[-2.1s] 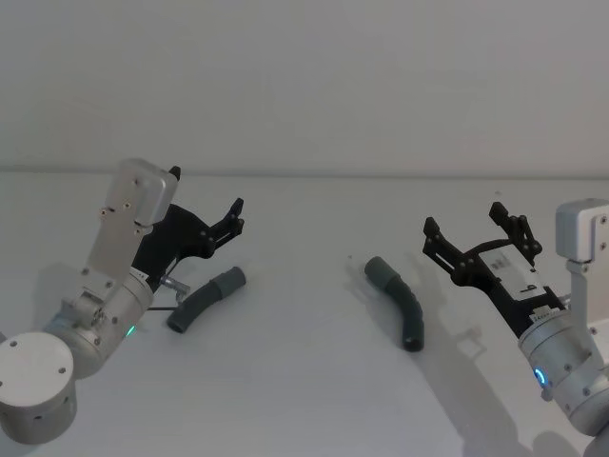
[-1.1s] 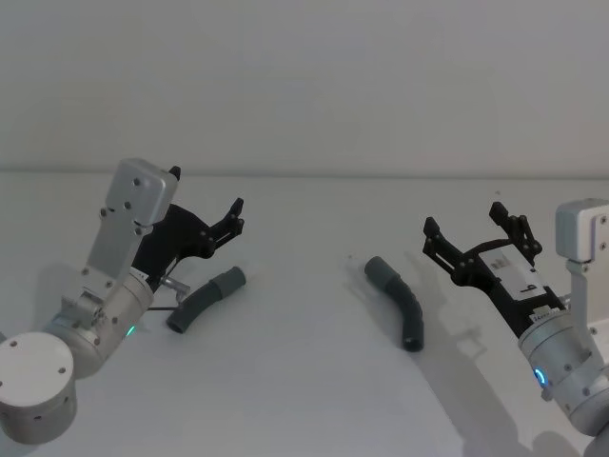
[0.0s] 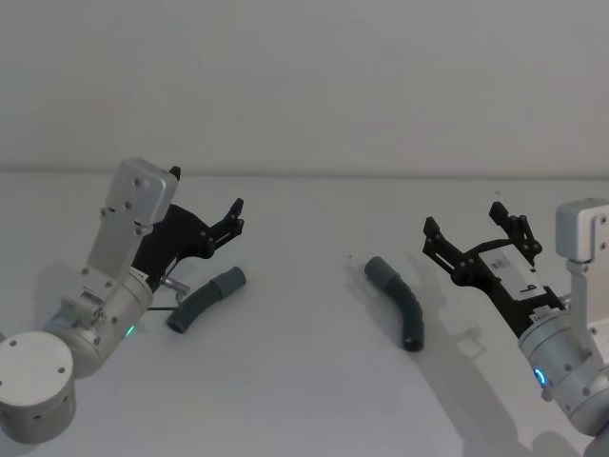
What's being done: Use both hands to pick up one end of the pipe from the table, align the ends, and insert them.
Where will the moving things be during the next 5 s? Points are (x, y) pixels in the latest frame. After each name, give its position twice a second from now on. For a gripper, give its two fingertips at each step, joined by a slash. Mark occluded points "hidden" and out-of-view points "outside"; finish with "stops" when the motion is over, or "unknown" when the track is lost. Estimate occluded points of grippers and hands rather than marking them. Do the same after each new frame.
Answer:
robot's left gripper: (178, 168)/(239, 201) (195, 185)/(249, 227) (196, 210)/(241, 256) (191, 225)/(232, 270) (189, 235)/(228, 280) (195, 241)/(232, 285) (206, 246)/(242, 290) (212, 250)/(247, 293) (214, 253)/(248, 295) (215, 258)/(248, 299) (222, 268)/(242, 293)

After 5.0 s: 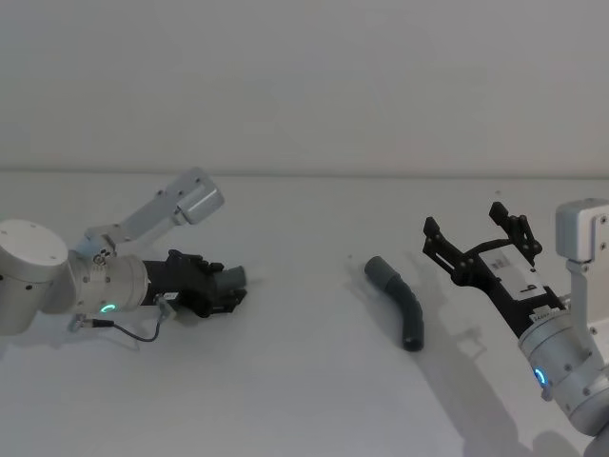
robot's right gripper: (429, 222)/(493, 206) (429, 222)/(493, 206) (423, 228)/(485, 209) (398, 262)/(454, 233) (389, 281)/(439, 248) (384, 284)/(433, 253) (381, 291)/(429, 262) (379, 299)/(427, 272) (380, 306)/(428, 280) (380, 309)/(429, 284) (388, 305)/(419, 289)

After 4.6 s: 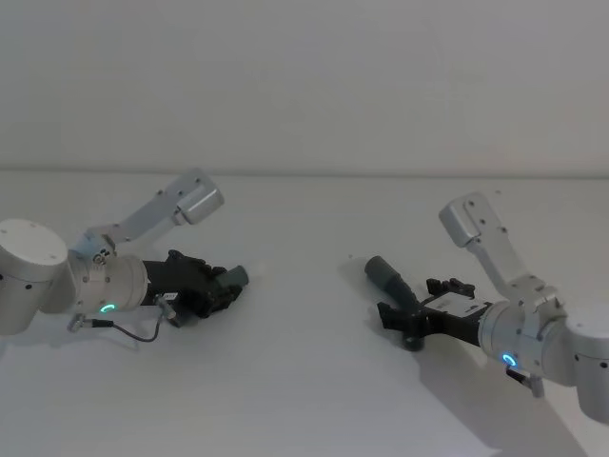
gray hose with white connector: (212, 291) (212, 291) (214, 289) (222, 276) (229, 263) (236, 256) (242, 257) (247, 259) (252, 262) (256, 269) (258, 273)
gray corrugated hose: (401, 299) (402, 299) (404, 297) (406, 284) (408, 271) (410, 267) (412, 278) (414, 289) (411, 298) (403, 299) (397, 297)
robot's left gripper: (225, 273)/(237, 288) (225, 273)/(237, 288) (225, 273)/(237, 288) (225, 273)/(237, 288) (237, 258)/(250, 274) (255, 225)/(267, 243) (269, 228)/(278, 249) (272, 239)/(276, 262) (278, 248)/(280, 272) (283, 255)/(284, 280) (285, 259)/(286, 284)
robot's right gripper: (381, 309)/(428, 284) (390, 304)/(416, 290) (397, 301)/(411, 294) (397, 301)/(411, 294) (398, 286)/(412, 278) (405, 259)/(418, 249) (410, 269)/(420, 254) (414, 292)/(422, 274) (409, 305)/(415, 286) (398, 308)/(404, 289) (394, 305)/(400, 286)

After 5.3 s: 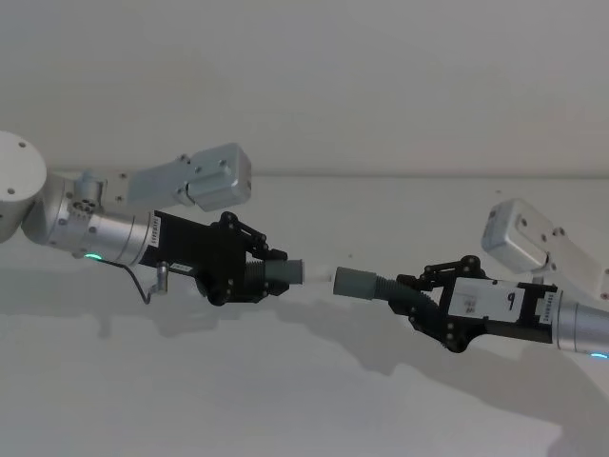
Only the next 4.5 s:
gray hose with white connector: (259, 273) (260, 274) (265, 276) (268, 274) (265, 272) (265, 271) (266, 272) (268, 272) stops
robot's left gripper: (286, 260)/(286, 285) (287, 261)/(287, 286) (291, 264)/(291, 288) (296, 262)/(296, 286) (293, 259)/(293, 282) (289, 256)/(289, 280) (290, 258)/(290, 282) (296, 260)/(295, 284) (300, 261)/(299, 285) (301, 261)/(301, 285)
robot's right gripper: (393, 303)/(399, 285) (390, 300)/(397, 281) (386, 294)/(392, 275) (383, 292)/(389, 273) (385, 291)/(391, 273) (388, 292)/(394, 274) (386, 292)/(392, 274) stops

